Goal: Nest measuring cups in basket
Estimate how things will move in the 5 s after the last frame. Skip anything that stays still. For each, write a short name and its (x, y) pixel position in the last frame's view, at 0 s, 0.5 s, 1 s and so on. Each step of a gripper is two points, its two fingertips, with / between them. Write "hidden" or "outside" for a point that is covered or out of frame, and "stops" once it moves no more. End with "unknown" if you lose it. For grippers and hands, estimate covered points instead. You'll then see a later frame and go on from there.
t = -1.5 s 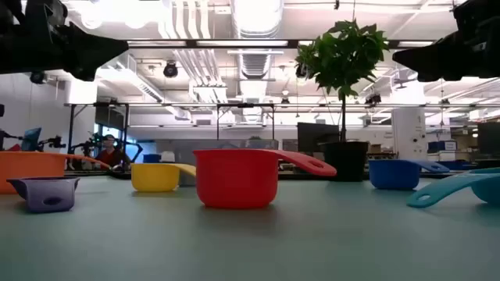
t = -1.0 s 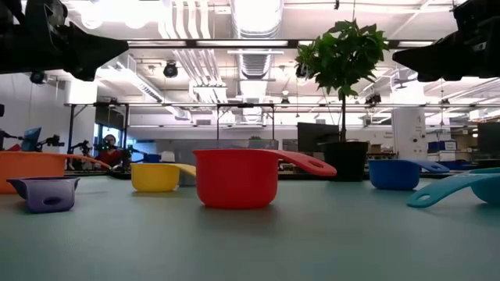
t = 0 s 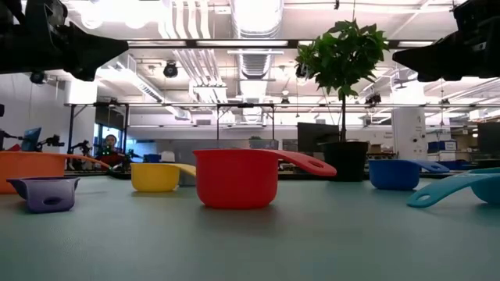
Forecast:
robot's left gripper: (126, 47)/(126, 47) (126, 47)/(126, 47) (126, 47)/(126, 47) (126, 46)/(126, 46) (111, 3)/(111, 3) outside outside outside outside outside outside
robot's right gripper: (390, 74)/(390, 74) (390, 74)/(390, 74) (392, 71)/(392, 71) (394, 42)/(394, 42) (379, 12)/(379, 12) (337, 16)/(337, 16) (321, 68)/(321, 68) (374, 113)/(374, 113) (356, 78)/(356, 78) (307, 86)/(327, 107) (285, 129)/(323, 150)

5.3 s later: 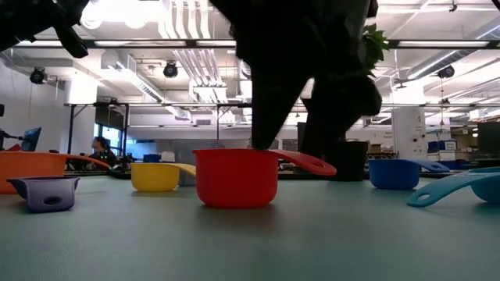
red measuring cup: (250, 176) (248, 174) (245, 158) (217, 106) (187, 67) (163, 64) (140, 60) (120, 79) (99, 97) (77, 109) (56, 122)
robot's right gripper: (268, 151)/(306, 168) (274, 165)/(296, 172) (279, 145)/(292, 152) (255, 90)/(265, 101) (212, 61)/(219, 71) (191, 45)/(197, 56) (171, 62)/(178, 72) (143, 78)/(150, 86) (120, 99)/(127, 104) (96, 112)/(104, 116) (88, 120)/(96, 123)

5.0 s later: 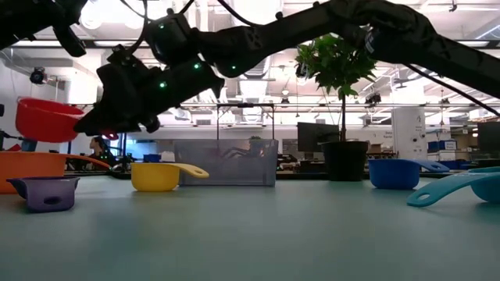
red measuring cup: (56, 122) (46, 143) (48, 149) (59, 162) stops
orange measuring cup: (37, 170) (45, 170) (52, 170) (58, 170) stops
robot's left gripper: outside outside outside outside outside outside outside (163, 7)/(163, 7) (86, 142)/(86, 142) (99, 162)/(99, 162) (103, 156)/(103, 156)
robot's right gripper: (88, 120)/(96, 123) (87, 119)/(96, 122) (92, 120)/(100, 123) (102, 111)/(110, 116) (127, 67)/(132, 73) outside outside outside outside outside outside

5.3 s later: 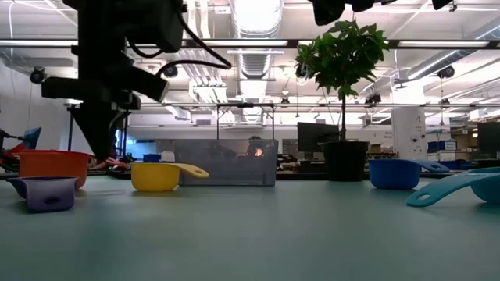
robot's left gripper: (103, 158)/(103, 158) (109, 145)/(109, 145) (95, 163)/(95, 163) (111, 144)/(111, 144) (113, 153)/(113, 153) (97, 162)/(97, 162) (108, 158)/(108, 158) (109, 154)/(109, 154) (167, 71)/(167, 71) (176, 13)/(176, 13) (144, 24)/(144, 24)
robot's right gripper: outside outside outside outside outside outside outside outside (300, 8)/(300, 8) (307, 39)/(307, 39) (341, 88)/(341, 88)

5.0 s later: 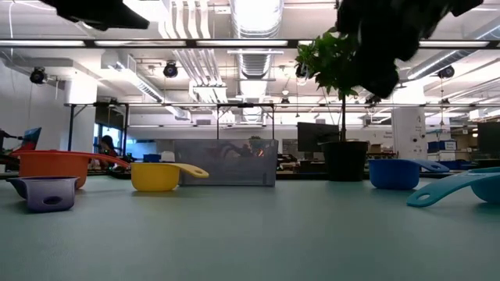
dark blue measuring cup: (400, 173) (400, 173) (400, 173) (400, 173) (396, 170) (359, 145) (252, 91) (173, 83) (120, 94) (95, 98) (85, 100)
robot's left gripper: (144, 24)/(144, 24) outside outside outside outside outside outside outside stops
robot's right gripper: (341, 88)/(341, 88) (370, 136)/(370, 136) (374, 126)/(374, 126) (378, 158)/(384, 155) (382, 167)/(384, 165) (353, 137)/(353, 137) (247, 70)/(247, 70) (173, 68)/(173, 68) (124, 81)/(124, 81) (101, 88)/(101, 88) (95, 86)/(96, 86)

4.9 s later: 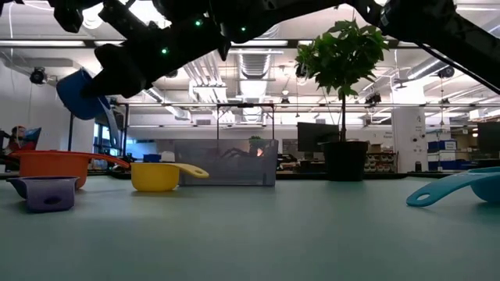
dark blue measuring cup: (86, 99) (88, 112) (95, 129) (103, 157) (89, 173) stops
yellow measuring cup: (162, 176) (162, 176) (162, 176) (167, 175) (179, 175) stops
robot's left gripper: outside outside outside outside outside outside (112, 82)/(112, 82) (84, 107)/(77, 106) (74, 112)/(45, 110) (80, 119)/(52, 121) (81, 149)/(62, 155)
robot's right gripper: (96, 86)/(97, 86) (90, 98)/(90, 98) (90, 102)/(93, 100) (89, 96)/(92, 94) (154, 47)/(154, 47) outside outside outside outside (282, 15)/(282, 15) (282, 14)/(282, 14)

